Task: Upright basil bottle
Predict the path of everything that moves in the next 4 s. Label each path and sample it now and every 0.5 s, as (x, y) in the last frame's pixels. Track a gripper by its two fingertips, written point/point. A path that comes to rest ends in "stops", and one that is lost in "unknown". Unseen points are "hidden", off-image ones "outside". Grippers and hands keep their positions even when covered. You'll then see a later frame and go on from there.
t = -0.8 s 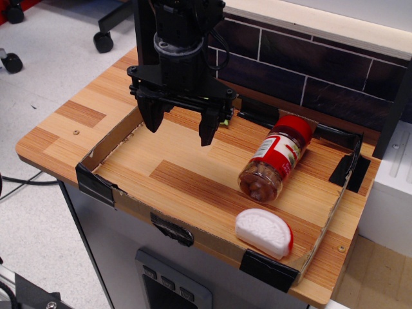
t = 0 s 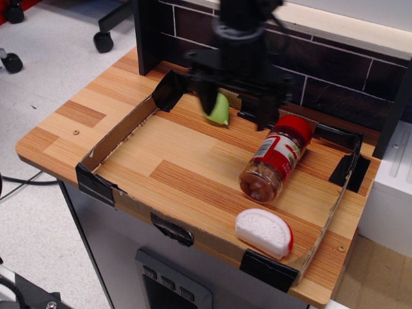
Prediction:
basil bottle with red cap: (276, 158) (276, 158) (282, 162) (281, 161) (279, 160) (283, 147) (289, 129) (284, 131) (280, 133)
black robot gripper: (208, 115)/(261, 130) (263, 117)/(316, 133) (272, 129)/(321, 149) (272, 132)/(319, 152) (272, 135)/(316, 155) (274, 118)/(321, 136) (274, 95)/(325, 111) (272, 96)/(323, 112) (270, 97)/(321, 113)

